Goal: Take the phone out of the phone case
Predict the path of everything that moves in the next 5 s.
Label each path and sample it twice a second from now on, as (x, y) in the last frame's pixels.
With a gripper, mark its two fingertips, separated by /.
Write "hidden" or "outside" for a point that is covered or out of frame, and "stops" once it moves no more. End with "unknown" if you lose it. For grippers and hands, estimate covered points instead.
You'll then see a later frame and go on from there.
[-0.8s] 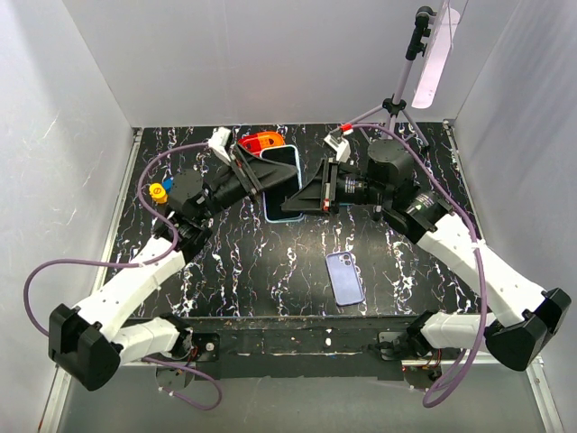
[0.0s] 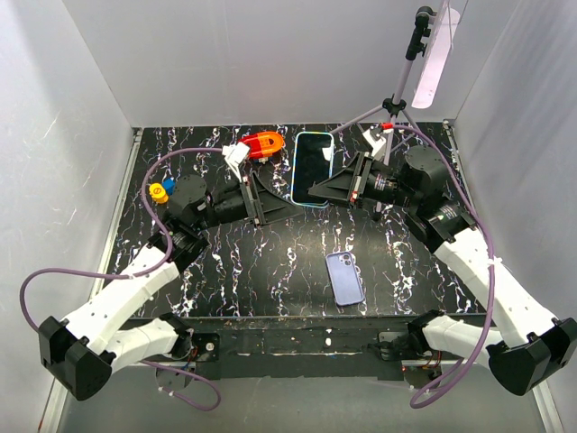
black-screened phone: (312, 169) (314, 168) (316, 177) (311, 191) (307, 206) (310, 215) (326, 215) (339, 217) (340, 219) (332, 216) (316, 195)
light blue phone case: (312, 170) (314, 169) (316, 178) (310, 194) (304, 210) (300, 222) (300, 223) (300, 225) (296, 275) (302, 281) (302, 281)
robot's left gripper: (301, 210)/(304, 209) (306, 207)/(307, 206) (304, 216)/(305, 217) (294, 221)/(296, 223) (281, 239)/(283, 239) (274, 270)/(278, 267) (278, 231)/(293, 228) (281, 240)/(285, 241) (276, 291)/(277, 290) (288, 304)/(290, 304) (279, 296)/(306, 293)
robot's right gripper: (310, 190)/(310, 190) (311, 192)/(311, 192) (313, 201)/(313, 201) (315, 212)/(315, 212) (308, 224)/(308, 224) (307, 231)/(307, 231) (325, 230)/(325, 230) (335, 237)/(335, 237) (336, 238)/(336, 238) (328, 234)/(328, 234) (314, 212)/(314, 212)

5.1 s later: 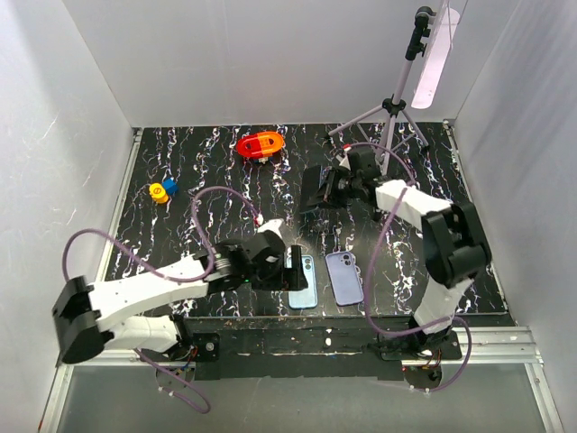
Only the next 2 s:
robot's left gripper: (278, 284)/(306, 284) (264, 252)/(292, 261) (263, 248)/(290, 257) (256, 231)/(286, 238) (234, 214)/(269, 215)
robot's right gripper: (310, 203)/(310, 203) (308, 193)/(308, 193) (308, 197)/(316, 201) (322, 196)/(336, 200) (369, 229)/(392, 233)

